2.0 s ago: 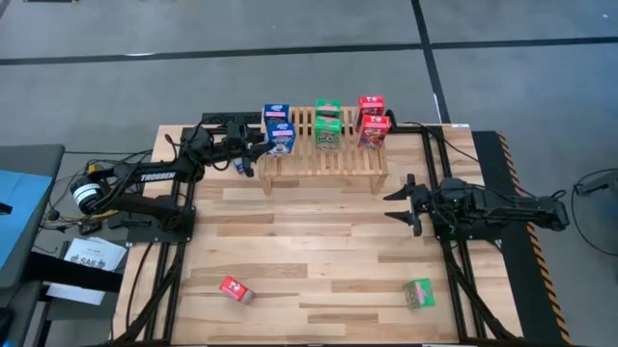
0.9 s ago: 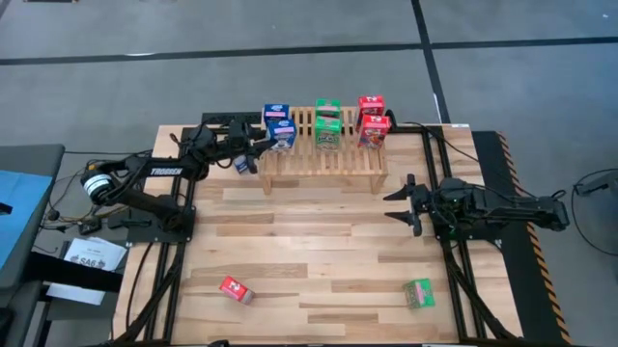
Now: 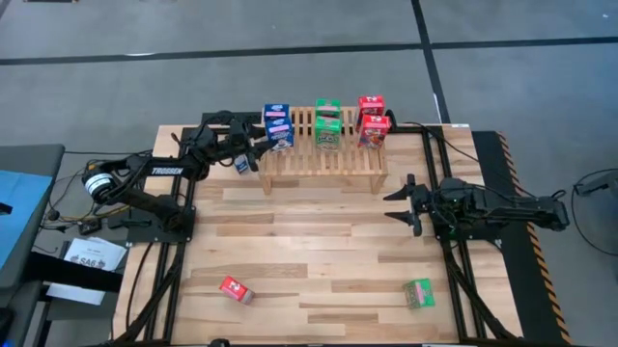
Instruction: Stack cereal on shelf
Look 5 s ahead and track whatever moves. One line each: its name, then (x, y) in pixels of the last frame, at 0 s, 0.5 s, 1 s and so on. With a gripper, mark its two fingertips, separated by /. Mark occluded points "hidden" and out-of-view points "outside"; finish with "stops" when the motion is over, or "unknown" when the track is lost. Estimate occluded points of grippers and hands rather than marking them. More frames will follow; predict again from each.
robot's left gripper: (274, 130)/(277, 140) (266, 132)/(270, 143) (266, 134)/(271, 145) (264, 132)/(270, 142) (260, 136)/(267, 146) (242, 142)/(251, 153) (233, 127)/(241, 140) (228, 130)/(233, 143) (227, 146)/(231, 159) (230, 144)/(232, 157) (236, 144)/(237, 159)

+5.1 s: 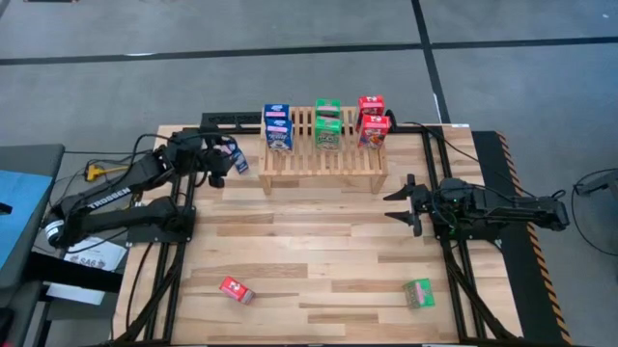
robot's left gripper: (236, 142)/(237, 157) (235, 137)/(233, 155) (234, 141)/(229, 158) (231, 136)/(227, 157) (232, 137)/(228, 159) (234, 139)/(231, 161) (235, 140)/(232, 161) (232, 140)/(230, 161) (231, 141)/(231, 162) (229, 148)/(231, 160) (221, 146)/(224, 157)

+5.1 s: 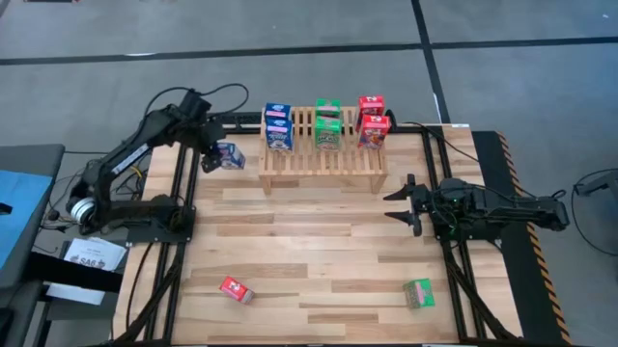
blue cereal box: (229, 156) (229, 144) (240, 145) (265, 147) (273, 149) stops
robot's left gripper: (218, 145)/(222, 157) (213, 133)/(219, 146) (228, 133)/(234, 148) (256, 134)/(261, 149) (266, 139)/(271, 153) (266, 140)/(270, 154) (265, 137)/(271, 156) (259, 130)/(265, 154) (237, 149)/(243, 173) (235, 190)/(233, 219) (240, 229)/(232, 258)

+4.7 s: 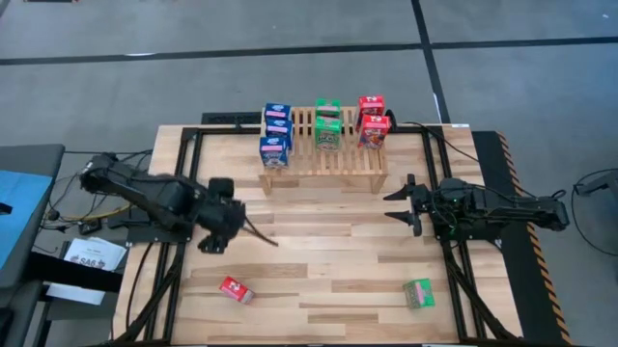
red cereal box: (237, 290) (237, 290) hidden hidden hidden hidden (237, 290) (236, 290) (234, 289) (236, 286) (244, 280)
robot's left gripper: (236, 205)/(232, 234) (240, 242)/(232, 271) (241, 268)/(231, 298) (243, 271)/(236, 300) (247, 271)/(243, 295) (252, 271)/(251, 288) (250, 274)/(251, 289) (247, 273)/(250, 289) (237, 273)/(244, 293) (236, 278)/(242, 294) (242, 277)/(245, 289)

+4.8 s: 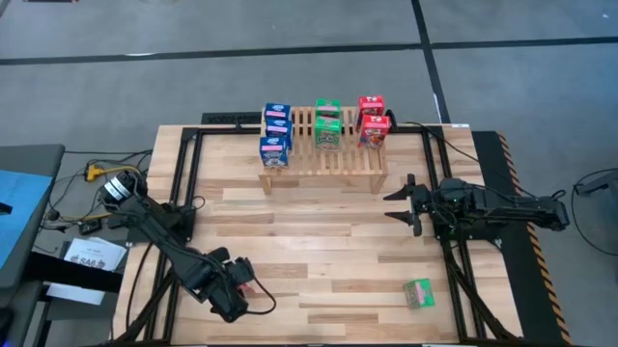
red cereal box: (237, 284) (255, 274) (274, 263) (291, 263) (307, 266) (321, 264) (325, 249) stops
robot's left gripper: (238, 279)/(241, 291) (258, 271)/(259, 283) (276, 256)/(276, 268) (292, 253)/(291, 265) (303, 255)/(301, 268) (316, 254)/(314, 266) (319, 236)/(320, 248) stops
robot's right gripper: (384, 214)/(383, 199) (384, 214)/(383, 199) (384, 214)/(383, 199) (384, 214)/(383, 199) (386, 219)/(382, 203) (388, 226)/(382, 204) (387, 224)/(382, 202) (387, 211)/(382, 194) (391, 202)/(383, 184) (369, 231)/(361, 210) (349, 253)/(341, 229)

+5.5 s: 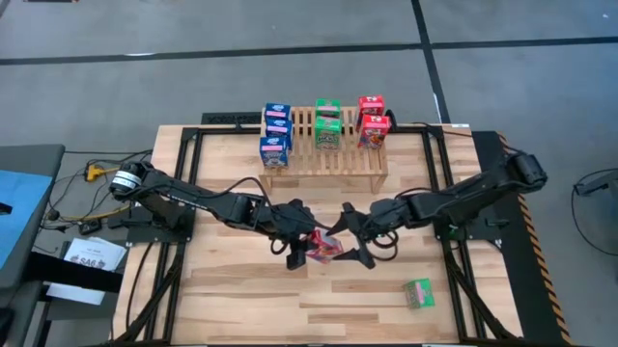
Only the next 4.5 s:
red cereal box: (323, 246) (320, 246) (321, 246) (323, 246) (323, 246) (326, 244) (340, 231) (364, 197) (379, 173) (377, 164)
robot's right gripper: (332, 258)/(326, 233) (324, 252)/(321, 227) (323, 254)/(320, 229) (324, 254)/(320, 234) (323, 251)/(321, 237) (324, 251)/(322, 238) (339, 240)/(337, 227) (370, 204)/(369, 189) (378, 179)/(380, 165) (377, 169)/(378, 156)

